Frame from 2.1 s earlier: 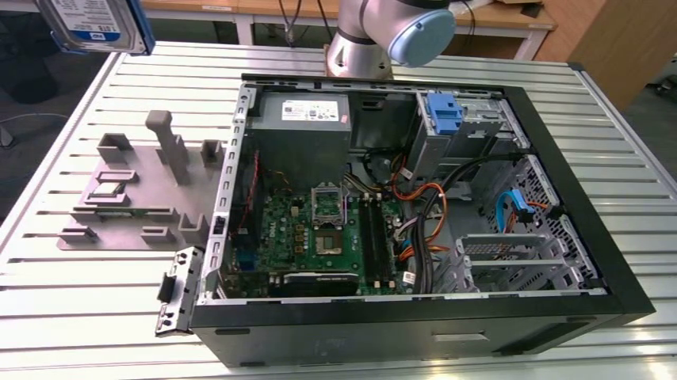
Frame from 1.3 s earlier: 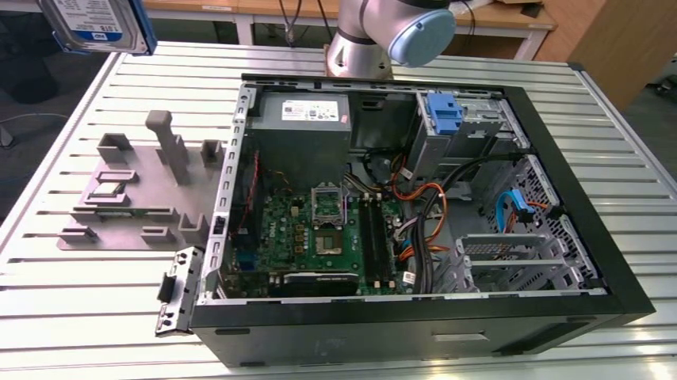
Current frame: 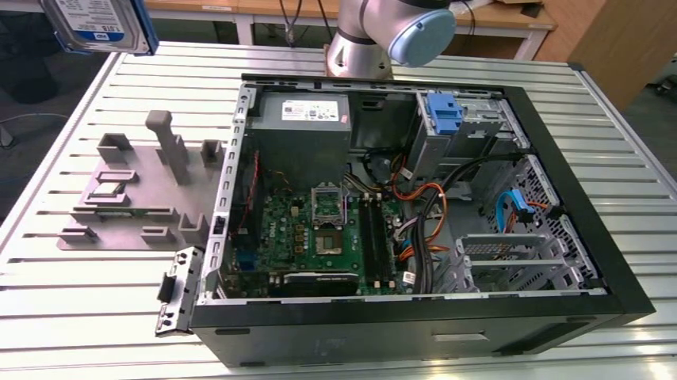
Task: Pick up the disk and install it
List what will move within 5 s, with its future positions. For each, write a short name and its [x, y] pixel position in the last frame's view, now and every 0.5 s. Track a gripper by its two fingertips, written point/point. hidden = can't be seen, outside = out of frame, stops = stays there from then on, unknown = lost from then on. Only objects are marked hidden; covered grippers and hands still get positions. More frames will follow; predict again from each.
hard disk in blue caddy: [100, 21] [101, 21] [103, 21] [105, 21] [108, 21] [111, 22] [114, 22] [116, 22] [118, 22] stops

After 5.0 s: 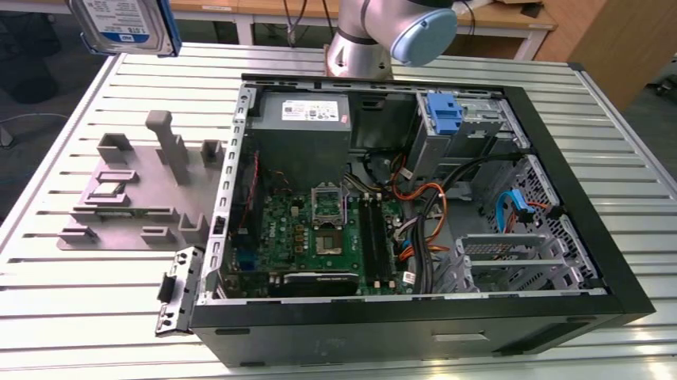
hard disk in blue caddy: [124, 22] [127, 22] [131, 22] [134, 22] [136, 22] [139, 22] [141, 22] [142, 22] [144, 22] [148, 23] [152, 23]

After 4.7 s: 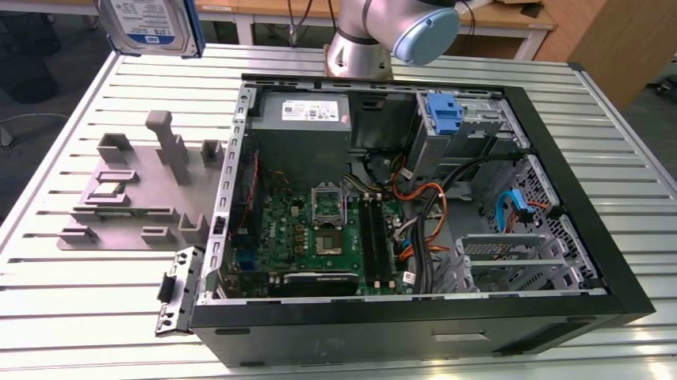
hard disk in blue caddy: [149, 23] [154, 23] [160, 23] [164, 23] [167, 23] [169, 23] [170, 23] [171, 23] [172, 22] [172, 22] [181, 22]

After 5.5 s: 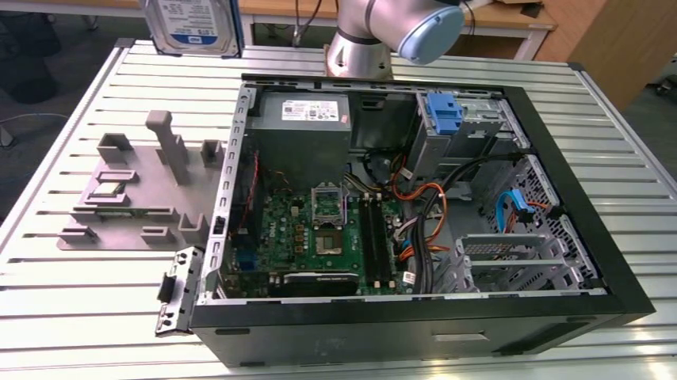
hard disk in blue caddy: [194, 23] [202, 23] [207, 23] [208, 23] [208, 23] [208, 22] [208, 21] [209, 21] [209, 21] [213, 21] [220, 21]

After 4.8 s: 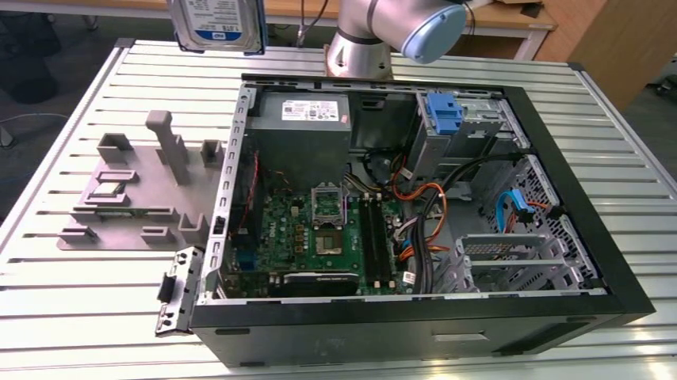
hard disk in blue caddy: [217, 21] [225, 21] [231, 21] [240, 22] [241, 23] [241, 24] [241, 26] [240, 28] [246, 31] [256, 33] [269, 35]

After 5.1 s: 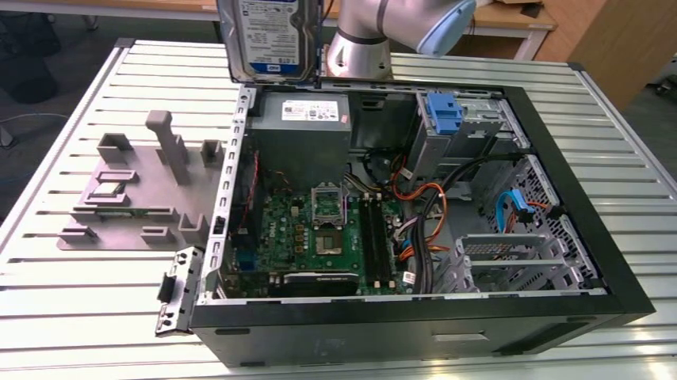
hard disk in blue caddy: [272, 35] [291, 36] [307, 38] [322, 39] [334, 40] [343, 42] [346, 46] [349, 49] [350, 52] [352, 55] [354, 59]
robot gripper: outside outside outside outside outside outside outside [357, 9]/[357, 2] [359, 14]/[359, 6] [361, 19]/[361, 9] [363, 23]/[363, 12]

